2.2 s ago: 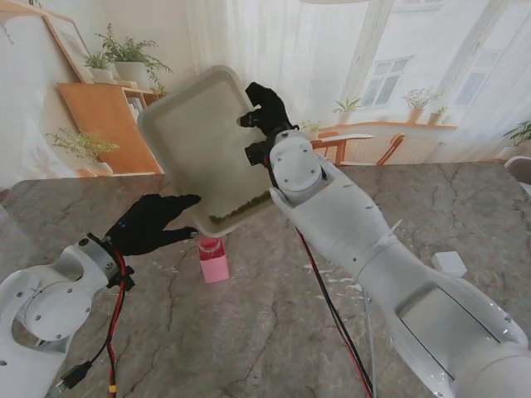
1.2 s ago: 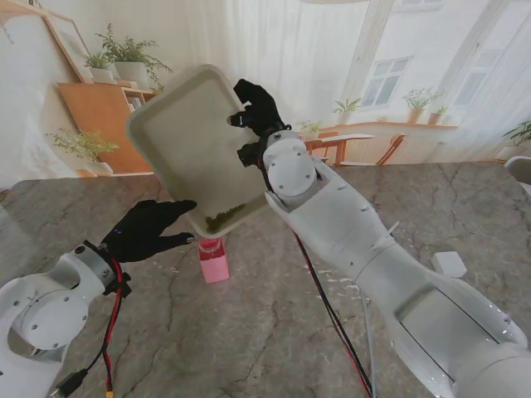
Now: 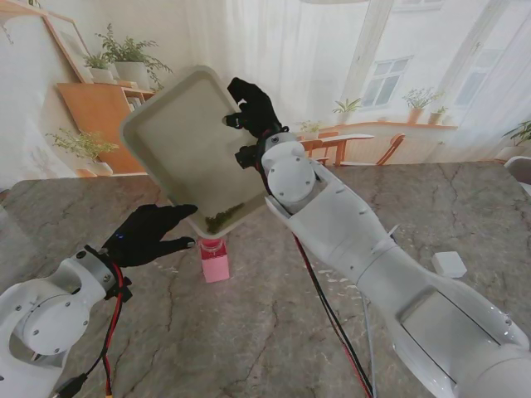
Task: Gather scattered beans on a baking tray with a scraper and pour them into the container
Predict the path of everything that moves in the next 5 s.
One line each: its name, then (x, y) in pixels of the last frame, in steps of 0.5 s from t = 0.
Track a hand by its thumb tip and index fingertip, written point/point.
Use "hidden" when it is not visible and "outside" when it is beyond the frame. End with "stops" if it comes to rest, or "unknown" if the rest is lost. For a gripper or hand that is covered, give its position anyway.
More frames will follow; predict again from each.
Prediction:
beige baking tray: (199, 151) (196, 148) (191, 147) (190, 148) (188, 150) (186, 150) (183, 151) (180, 151) (179, 151) stops
green beans: (222, 219) (220, 217) (217, 217) (216, 220) (214, 221) (213, 221) (212, 219) (211, 218) (210, 218) stops
left robot hand: (194, 244)/(197, 208) (192, 245)/(195, 209) (192, 246)/(194, 210) (192, 247)/(194, 212) (190, 248)/(193, 213) (189, 249)/(191, 214) (188, 251)/(190, 216) (187, 252)/(188, 217) stops
right robot hand: (224, 120)/(229, 88) (222, 118)/(227, 85) (218, 117)/(222, 84) (216, 118)/(219, 85) (213, 119)/(216, 87) (211, 119)/(212, 87) (207, 119)/(207, 87) (203, 119)/(202, 88) (201, 119)/(199, 88) (199, 119)/(197, 89) (197, 119)/(193, 90)

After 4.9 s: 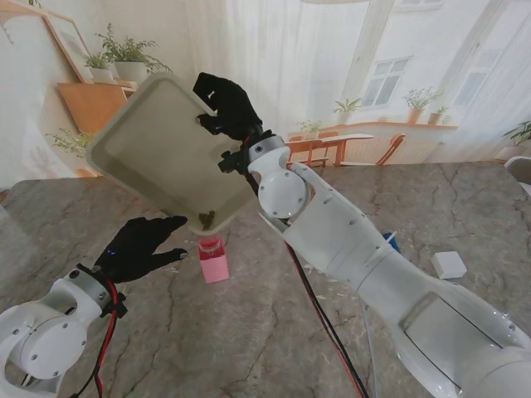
beige baking tray: (176, 153) (174, 155) (170, 157) (168, 161) (173, 155) (183, 146) (227, 133) (270, 164) (297, 208) (299, 245) (297, 260)
green beans: (207, 220) (207, 222) (204, 224) (208, 234) hidden hidden hidden hidden hidden hidden hidden
left robot hand: (187, 255)/(186, 220) (186, 257)/(185, 222) (185, 260)/(184, 225) (185, 262)/(184, 226) (184, 260)/(183, 224) (182, 256)/(181, 220) (178, 251)/(176, 214) (180, 247)/(176, 212) (184, 245)/(179, 212) (189, 246)/(183, 216) (190, 249)/(184, 220)
right robot hand: (198, 119)/(195, 90) (195, 122)/(191, 93) (192, 124)/(188, 96) (191, 128)/(184, 101) (198, 121)/(193, 94) (210, 113)/(208, 85) (255, 107)/(261, 77) (301, 141)/(311, 116) (328, 188)/(341, 168) (328, 225)/(341, 208) (326, 236)/(338, 222)

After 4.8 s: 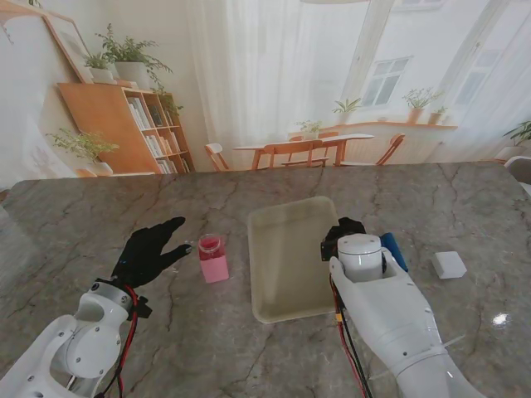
left robot hand: (191, 249)/(184, 220) (190, 250)/(183, 220) (189, 250)/(182, 221) (187, 251)/(180, 221) (185, 251)/(178, 221) (174, 257)/(162, 230) (187, 284)/(170, 246) (202, 277)/(185, 241) (209, 281)/(196, 245) (213, 278)/(200, 241) (212, 275)/(200, 236)
right robot hand: (327, 237)/(339, 221) (324, 234)/(337, 222) (318, 224)/(331, 217) (311, 216)/(322, 210) (318, 204)/(329, 192) (316, 201)/(321, 187) (319, 216)/(322, 207) (320, 216)/(322, 208) (320, 216)/(320, 210) (317, 218)/(318, 213) (315, 220)/(316, 215)

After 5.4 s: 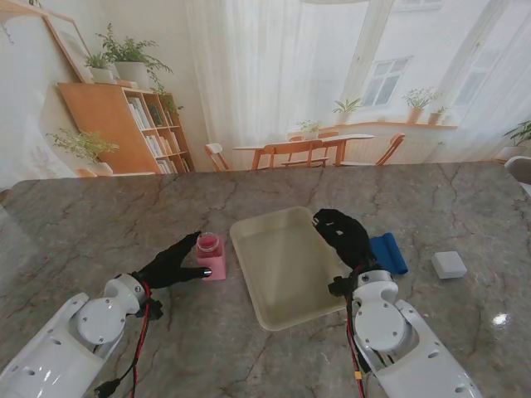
pink jar: (211, 257) (213, 257) (217, 257) (219, 257) (213, 250) (225, 243) (235, 240) (237, 242) (239, 244) stops
left robot hand: (211, 272)/(200, 233) (215, 271)/(205, 236) (219, 271)/(209, 238) (223, 273)/(211, 237) (220, 266)/(204, 231) (231, 263)/(216, 220) (240, 261)/(225, 217) (242, 263)/(228, 218) (243, 265)/(230, 220) stops
right robot hand: (314, 221)/(315, 216) (314, 221)/(316, 217) (316, 221)/(316, 217) (317, 221)/(318, 217) (320, 222)/(321, 218) (328, 215)/(329, 205) (357, 231)/(356, 211) (399, 244)/(405, 218) (415, 255)/(423, 229) (424, 267)/(432, 242) (431, 272)/(438, 245)

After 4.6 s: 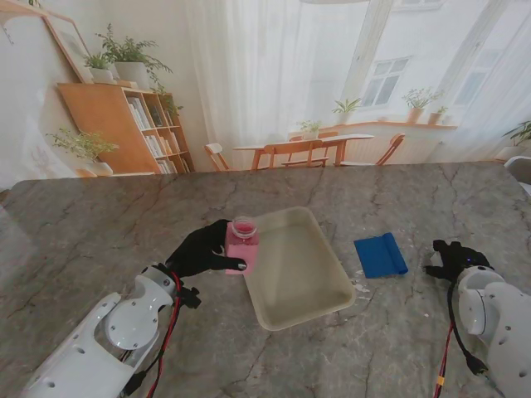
white square lid: (449, 265) (450, 264) (436, 259) (385, 218) (315, 195) (271, 201) (251, 210) (244, 222) (242, 226) (241, 228) (240, 230)
right robot hand: (426, 269)/(434, 245) (433, 273)/(440, 245) (419, 265)/(429, 243) (372, 224)/(381, 201) (302, 205)/(306, 180) (259, 214)/(260, 187) (242, 226)/(239, 199) (237, 238)/(228, 214) (236, 241)/(223, 222) (236, 242)/(219, 228) (236, 244)/(215, 235)

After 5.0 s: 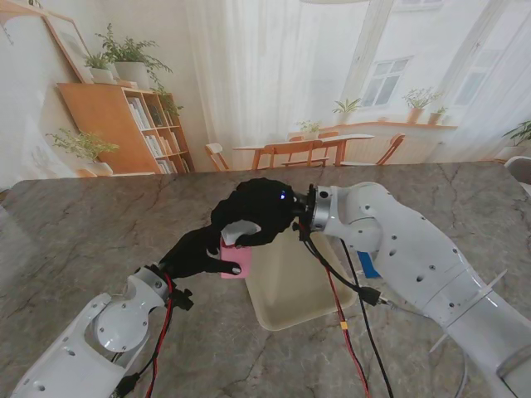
right robot hand: (236, 244)/(215, 235) (237, 247)/(212, 243) (239, 243)/(212, 233) (234, 239)/(214, 222) (230, 236)/(215, 210) (242, 236)/(217, 200) (252, 240)/(214, 205) (247, 244)/(213, 211) (233, 246)/(214, 216) (221, 233)/(214, 206) (234, 215)/(218, 180)

